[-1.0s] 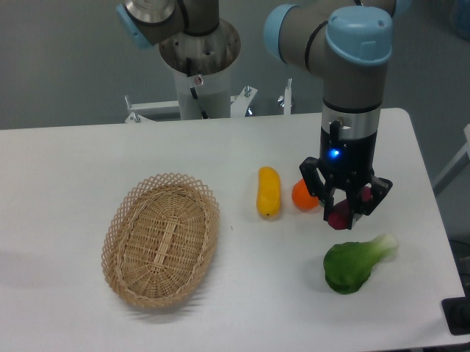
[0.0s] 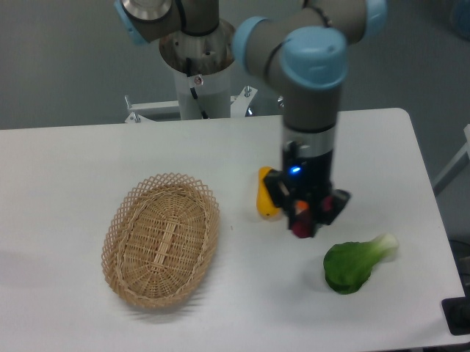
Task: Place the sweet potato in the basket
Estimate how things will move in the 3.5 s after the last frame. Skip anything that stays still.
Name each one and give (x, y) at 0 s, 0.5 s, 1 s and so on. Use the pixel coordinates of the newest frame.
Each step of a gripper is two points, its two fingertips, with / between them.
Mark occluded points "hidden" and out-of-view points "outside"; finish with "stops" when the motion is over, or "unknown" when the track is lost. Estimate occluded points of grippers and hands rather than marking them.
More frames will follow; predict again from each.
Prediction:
purple sweet potato: (314, 217) (215, 224) (181, 233) (175, 250) stops
gripper: (316, 233)/(298, 227) (214, 243)/(199, 238) (177, 251)/(165, 244) (170, 253)/(154, 242) (174, 269)/(144, 250) (237, 261)/(199, 250) (332, 205)/(291, 187) (389, 155)/(350, 132)

